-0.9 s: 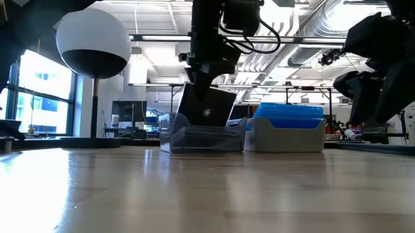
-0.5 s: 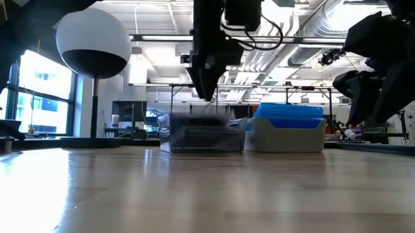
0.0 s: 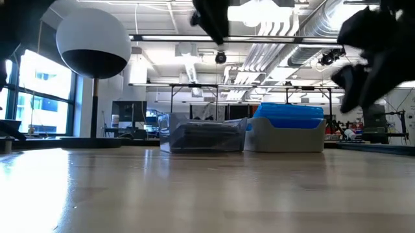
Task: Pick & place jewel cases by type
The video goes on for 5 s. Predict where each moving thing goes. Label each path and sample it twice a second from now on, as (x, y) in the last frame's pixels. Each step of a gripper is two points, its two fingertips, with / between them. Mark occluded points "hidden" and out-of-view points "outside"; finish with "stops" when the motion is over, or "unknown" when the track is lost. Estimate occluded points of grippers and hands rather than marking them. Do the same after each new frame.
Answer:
robot's left gripper: (221, 51)/(226, 46) outside (110, 33)/(107, 25) (103, 36)/(96, 25) (98, 38)/(87, 28) (95, 35)/(83, 27) (98, 50)/(86, 45) stops
robot's right gripper: (366, 112)/(347, 116) (351, 16)/(338, 27) outside/(345, 13) outside/(345, 12) outside/(339, 13) (343, 26)/(330, 40) (341, 48)/(329, 58) stops

